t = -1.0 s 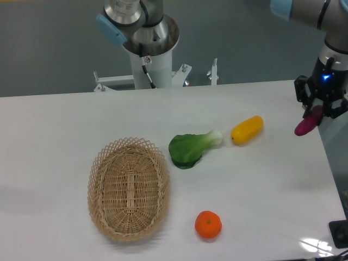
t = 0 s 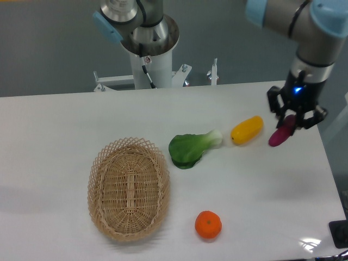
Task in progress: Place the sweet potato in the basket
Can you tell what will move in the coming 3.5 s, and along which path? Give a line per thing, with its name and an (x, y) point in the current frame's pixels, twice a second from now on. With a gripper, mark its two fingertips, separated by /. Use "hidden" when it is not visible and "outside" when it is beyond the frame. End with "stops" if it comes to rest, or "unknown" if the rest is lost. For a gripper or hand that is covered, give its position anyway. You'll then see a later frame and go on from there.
purple sweet potato: (283, 130) (232, 158) (171, 177) (138, 187) (127, 188) (124, 188) stops
gripper: (285, 142)/(276, 137) (238, 168)/(228, 164) (174, 187)/(165, 184) (143, 195)/(135, 193) (134, 197)/(126, 195) (132, 196)/(117, 190) (149, 199)/(121, 191) (230, 180)/(195, 177)

